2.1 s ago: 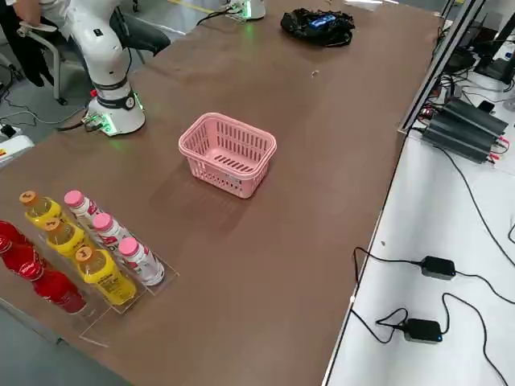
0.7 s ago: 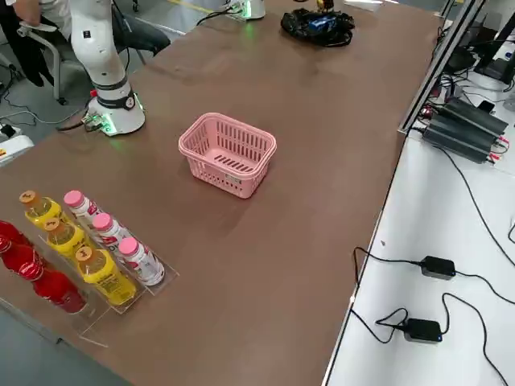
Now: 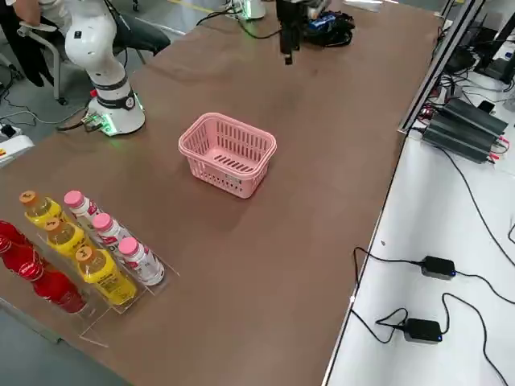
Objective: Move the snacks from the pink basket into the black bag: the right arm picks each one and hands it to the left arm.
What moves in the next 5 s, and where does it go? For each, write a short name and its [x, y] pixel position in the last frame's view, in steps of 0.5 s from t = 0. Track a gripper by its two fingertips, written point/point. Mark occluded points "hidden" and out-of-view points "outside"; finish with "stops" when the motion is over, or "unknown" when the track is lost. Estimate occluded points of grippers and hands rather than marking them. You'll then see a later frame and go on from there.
orange and white snack box: [321, 6] [323, 7] [319, 11] [315, 15] stops
robot's right gripper: [289, 63]/[297, 50] [253, 101]/[266, 88] [237, 127]/[250, 112] [226, 149]/[239, 133] [223, 157]/[236, 141] [225, 162]/[236, 147] [226, 165]/[236, 150] [228, 169]/[236, 154] [231, 173]/[236, 157] [230, 175]/[234, 160] [230, 181]/[233, 165]

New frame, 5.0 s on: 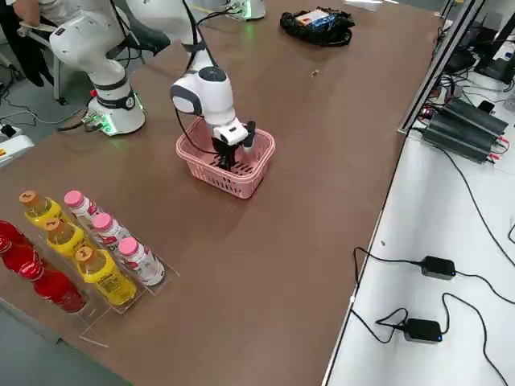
teal snack packet: [228, 176] [228, 176] [228, 176] [228, 176] [228, 176] [228, 176] [230, 160] [233, 143] [242, 120] [262, 86] [282, 52]
robot's right gripper: [230, 181]/[233, 165] [231, 182]/[234, 167] [232, 184]/[235, 169] [232, 183]/[235, 172] [233, 181]/[235, 175] [234, 181]/[235, 175] [232, 171]/[233, 166] [230, 157]/[231, 152] [243, 131]/[244, 125] [256, 112]/[257, 106] [283, 57]/[285, 51]

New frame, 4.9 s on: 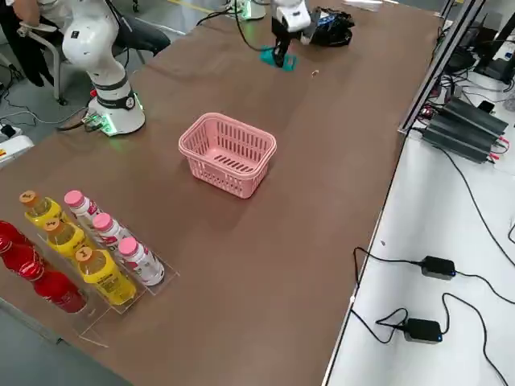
teal snack packet: [278, 59] [297, 24] hidden hidden hidden hidden hidden hidden hidden hidden hidden
robot's right gripper: [279, 67]/[281, 61] [299, 28]/[300, 23] [315, 11]/[314, 7] outside outside outside outside outside outside outside outside

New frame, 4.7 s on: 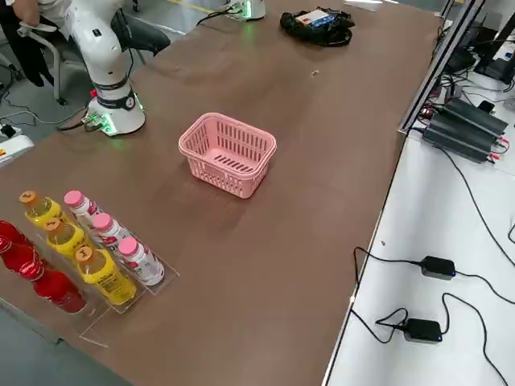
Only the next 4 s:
robot's right gripper: outside outside outside [322, 26]/[324, 11] [285, 68]/[294, 52] [257, 101]/[271, 83] [238, 86]/[257, 68] [242, 66]/[260, 49] [240, 65]/[258, 48]

